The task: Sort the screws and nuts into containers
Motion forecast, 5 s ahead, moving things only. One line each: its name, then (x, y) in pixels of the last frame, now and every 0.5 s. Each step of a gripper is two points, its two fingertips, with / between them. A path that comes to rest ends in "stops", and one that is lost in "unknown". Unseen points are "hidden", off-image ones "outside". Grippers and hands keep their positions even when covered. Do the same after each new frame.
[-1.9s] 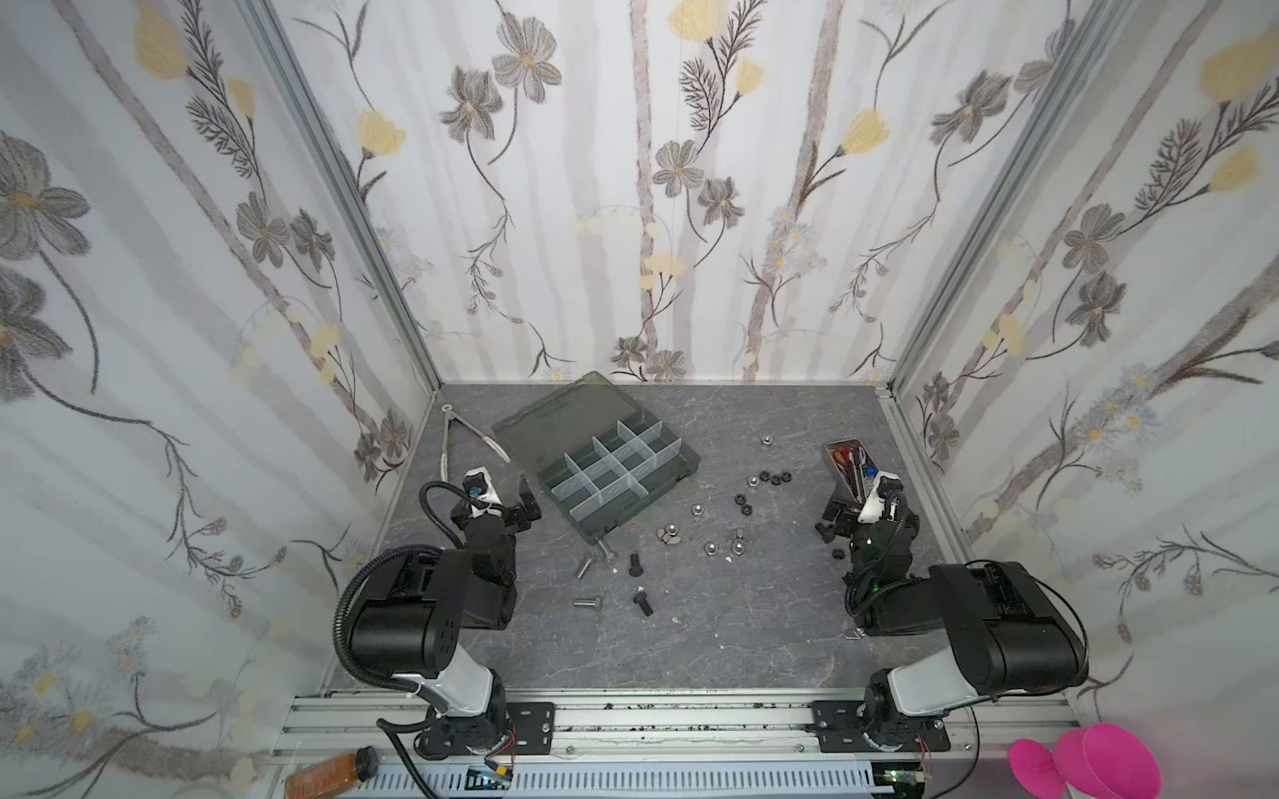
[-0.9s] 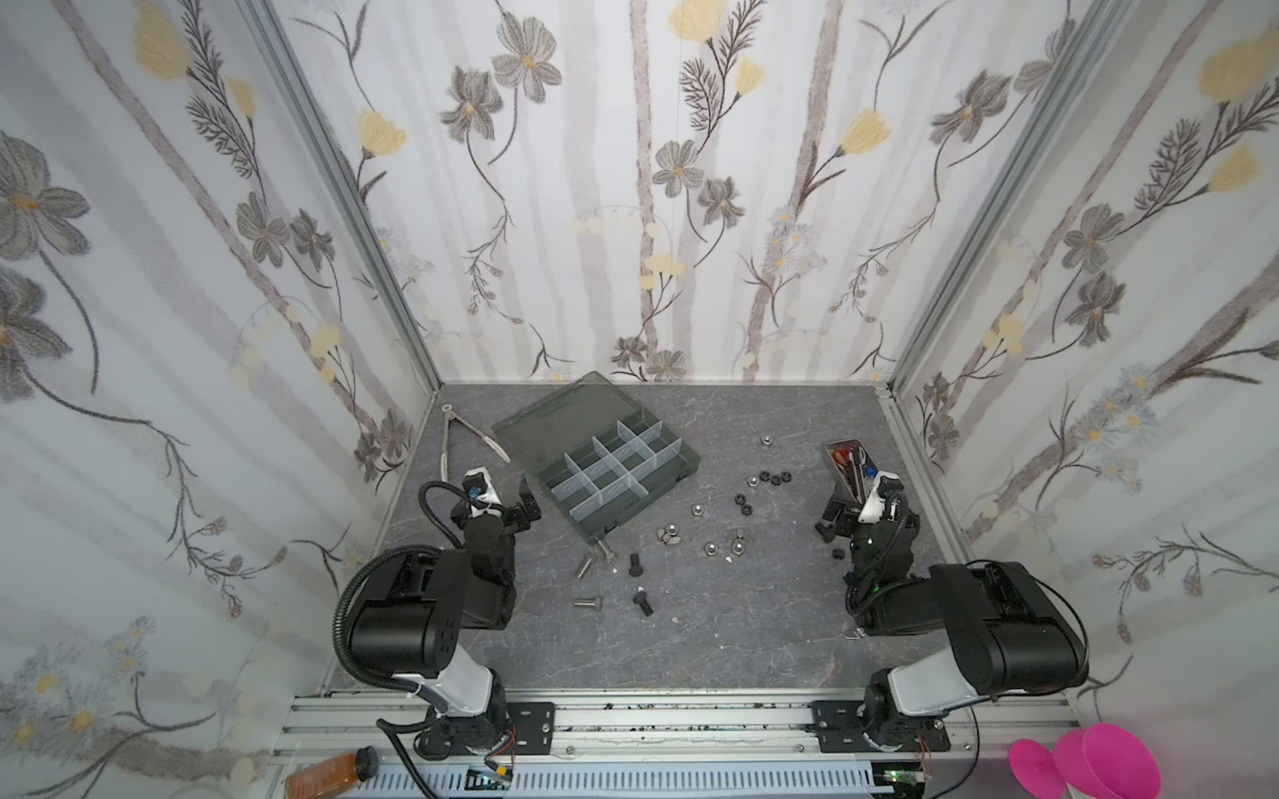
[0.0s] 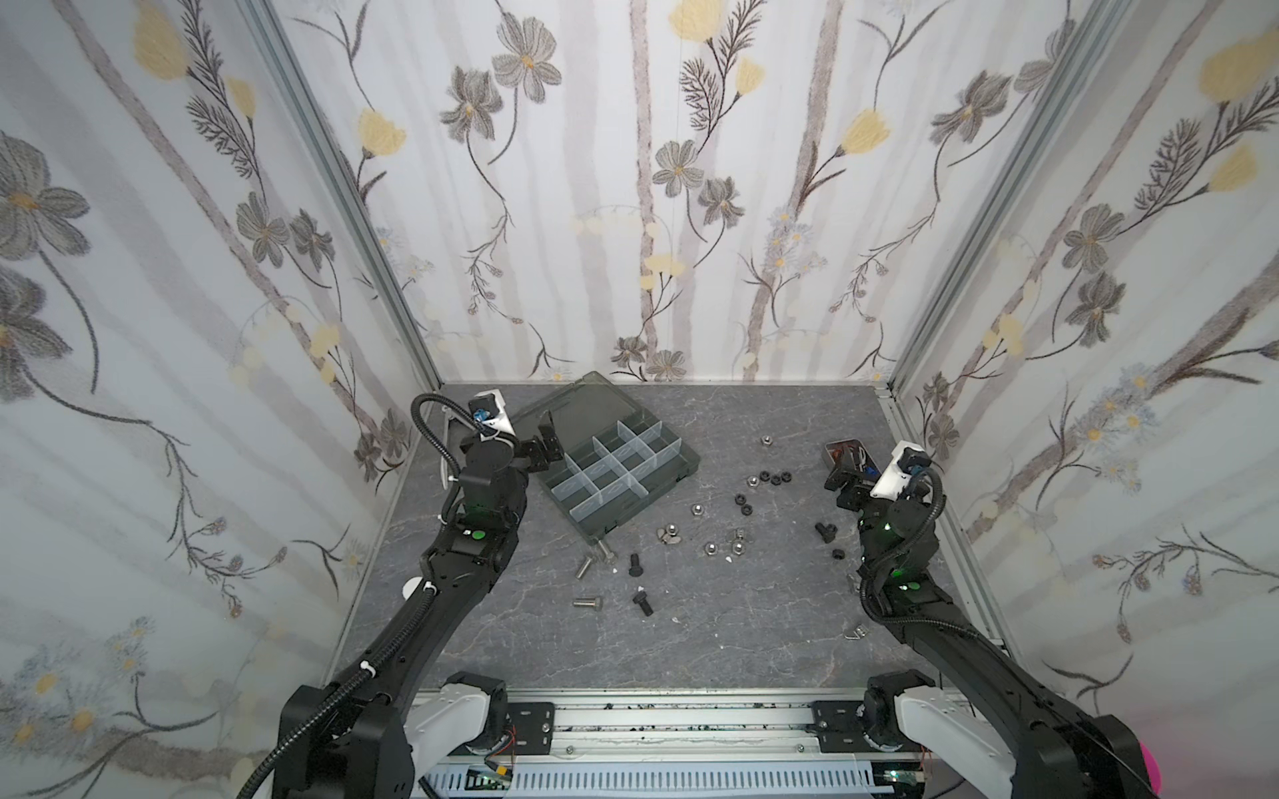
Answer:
robot's left gripper: (491, 423)/(546, 413) (577, 453)/(633, 453) (582, 466)/(637, 458) (569, 474)/(621, 464) (548, 483)/(598, 469) (536, 481)/(584, 466) (533, 483)/(581, 467) (529, 481)/(577, 464) (532, 479)/(581, 463) (555, 480)/(604, 463) (559, 490)/(605, 473)
robot's right gripper: (843, 446)/(895, 460) (785, 465)/(829, 468) (725, 532)/(752, 522) (680, 574)/(695, 564) (647, 591)/(662, 580) (637, 609)/(649, 598) (636, 609)/(646, 601) (645, 597)/(649, 593) (673, 545)/(678, 542) (693, 489)/(698, 487) (674, 444)/(679, 443)

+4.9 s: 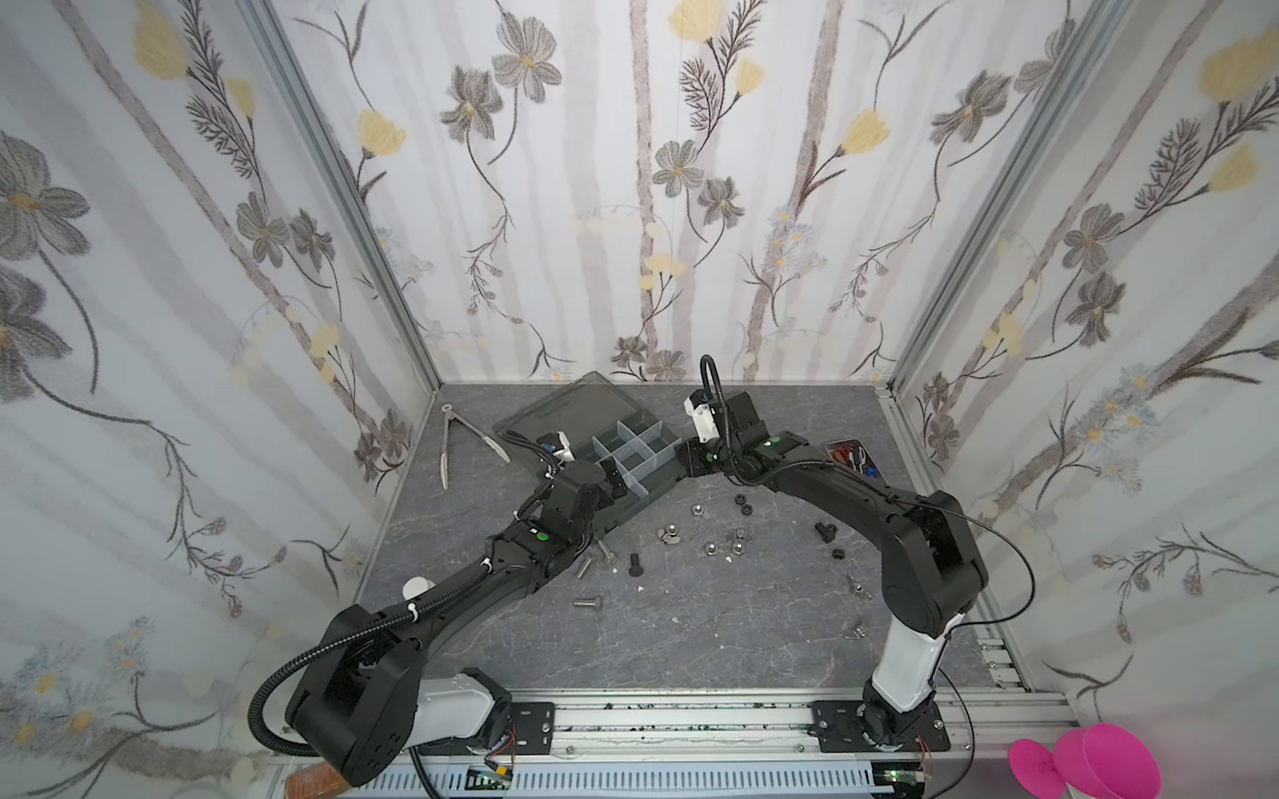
robot's left gripper: (563, 480)/(609, 461) (560, 487)/(607, 472) (566, 484)/(612, 470) (579, 477)/(623, 466) (617, 486)/(657, 483) (616, 521)/(648, 520) (625, 547)/(651, 547) (627, 565)/(649, 566) (627, 572)/(647, 572) (634, 569)/(646, 570) (642, 552)/(654, 553)
robot's right gripper: (679, 454)/(683, 453) (663, 431)/(668, 431) (661, 430)/(666, 430) (657, 426)/(666, 425) (681, 431)/(691, 430) (754, 434)/(769, 438) stops

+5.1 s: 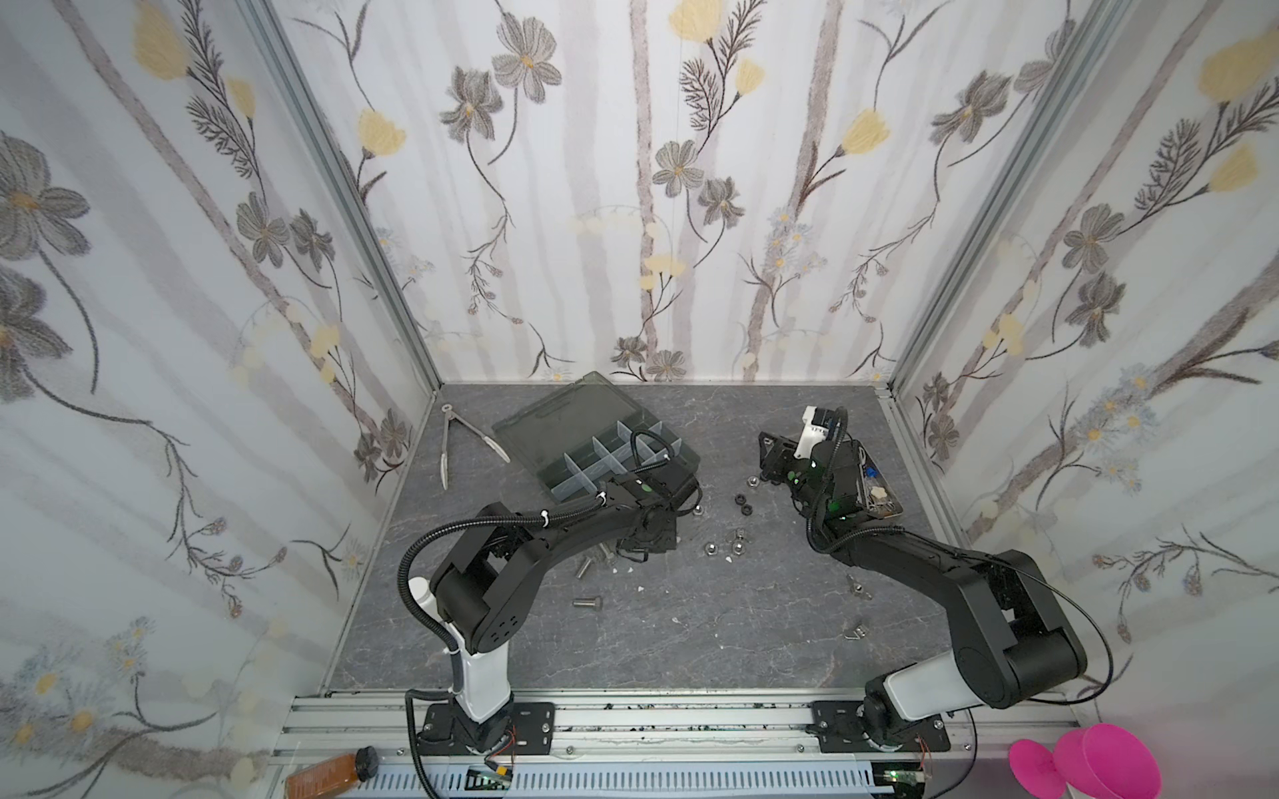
robot's left gripper: (644, 541)/(656, 542) (647, 474)/(658, 473) (651, 438)/(662, 437) (658, 436)/(668, 435) (653, 436)/(669, 434) (644, 420)/(675, 416) (625, 455)/(671, 450) (628, 494)/(676, 490) (625, 503)/(672, 499) stops
robot's right gripper: (761, 434)/(777, 439) (761, 434)/(776, 439) (759, 435)/(775, 440) (758, 435)/(773, 440) (757, 435)/(772, 439) (762, 424)/(779, 428) (792, 468)/(814, 473) (806, 501)/(826, 509) (807, 512)/(827, 521) (803, 520)/(821, 527) (795, 514)/(815, 522)

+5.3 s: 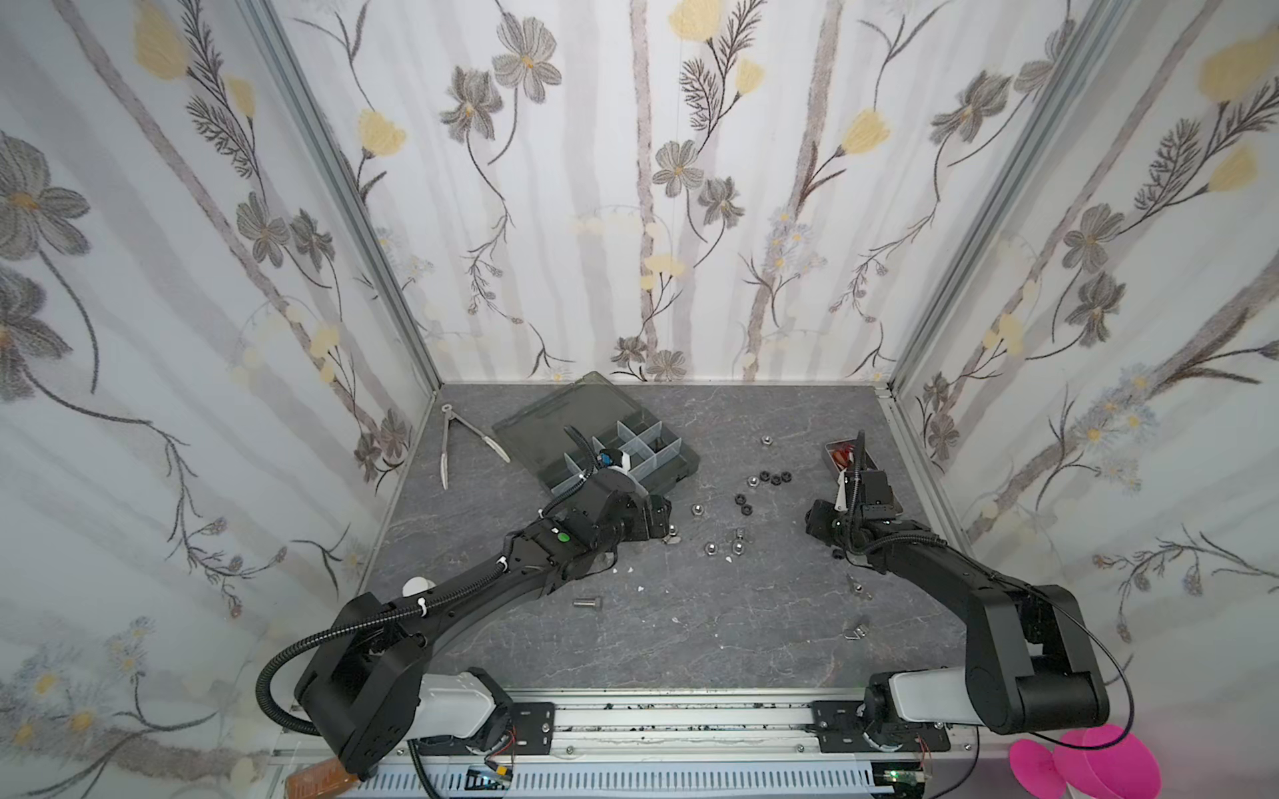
robot's left gripper: (621, 509)/(669, 505) (621, 511)/(669, 508) (621, 511)/(669, 508) (621, 512)/(669, 509) (621, 515)/(669, 512) (621, 515)/(668, 512) (608, 527)/(655, 523) (577, 526)/(625, 517) (547, 535)/(595, 522) (547, 540)/(592, 528) (550, 541)/(584, 530)
robot's right gripper: (807, 516)/(829, 525) (808, 523)/(832, 533) (804, 531)/(823, 537) (804, 530)/(820, 535) (811, 529)/(816, 531) (808, 529)/(813, 530) (770, 481)/(775, 482) (712, 446)/(716, 447) (666, 425)/(670, 426) (651, 423)/(655, 423) (651, 416)/(660, 418)

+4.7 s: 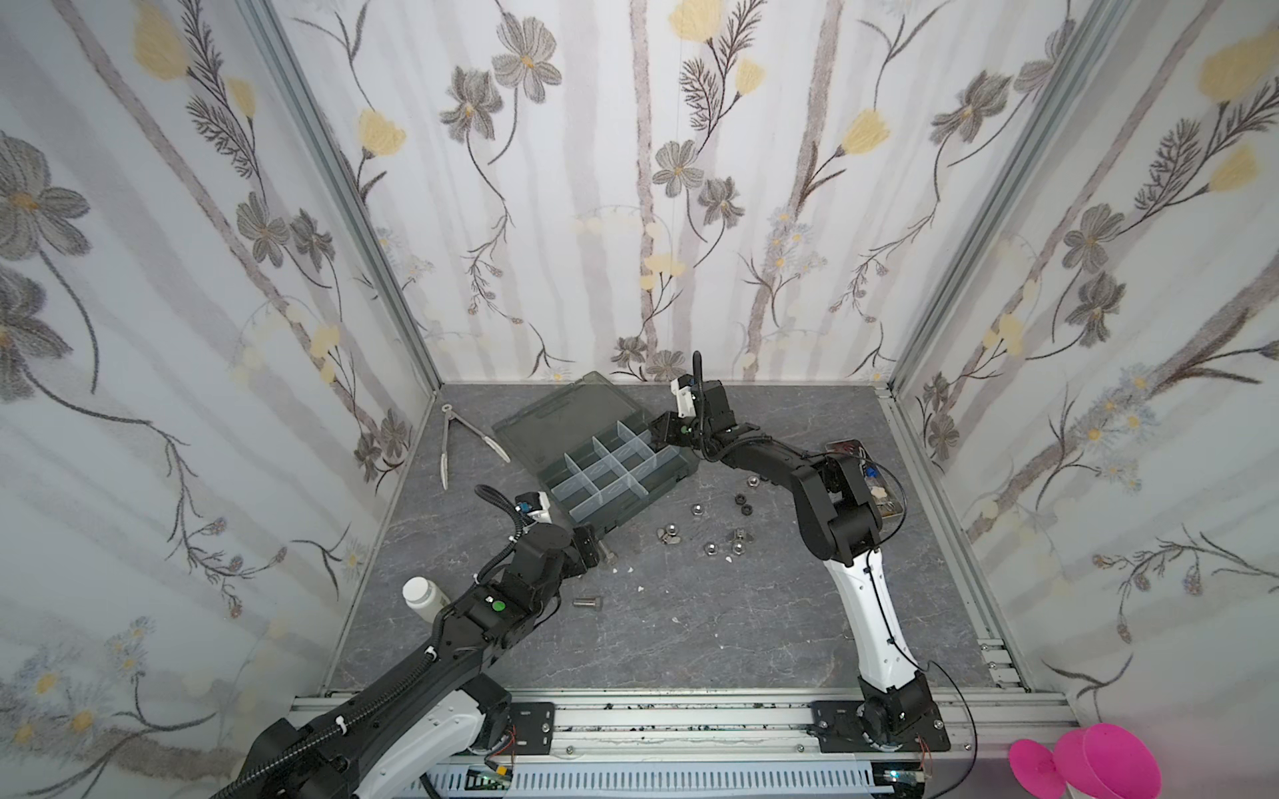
robot's left gripper: (550, 539)/(590, 528) (557, 553)/(584, 543) (565, 565)/(584, 560) (573, 573)/(595, 569) (578, 569)/(598, 567) (575, 572)/(592, 572) (578, 571)/(589, 571) (584, 563)/(590, 563) (590, 534)/(597, 534) (611, 496)/(618, 496) (639, 470)/(645, 470)
robot's right gripper: (651, 424)/(656, 425) (653, 408)/(661, 410) (674, 383)/(682, 385) (712, 401)/(723, 404) (758, 409)/(771, 412) (763, 422)/(776, 425) (772, 423)/(785, 425) (780, 429)/(795, 432) (770, 460)/(797, 461) (767, 500)/(796, 502) (763, 512)/(792, 514)

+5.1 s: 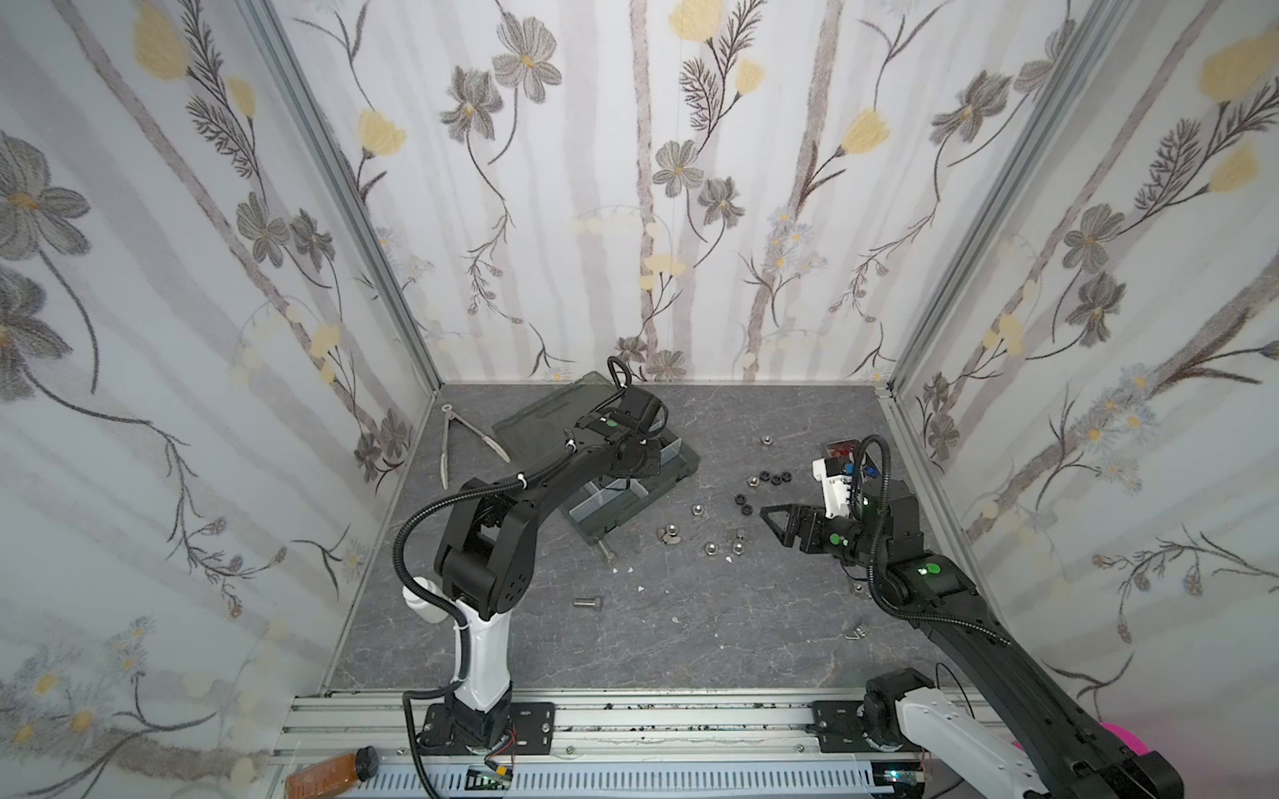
robot's left gripper: (639, 466)/(646, 466) (634, 455)/(641, 455) (629, 460)/(643, 460) (617, 444)/(650, 443) (580, 445)/(631, 441) (547, 440)/(601, 432) (515, 432)/(572, 426) stops
robot's right gripper: (761, 512)/(790, 514) (753, 506)/(781, 508) (747, 508)/(774, 508) (729, 506)/(754, 502) (691, 516)/(717, 507) (623, 555)/(647, 537) (582, 585)/(600, 566) (576, 603)/(589, 585) (582, 612)/(592, 596) (585, 607)/(587, 602) (594, 583)/(596, 580)

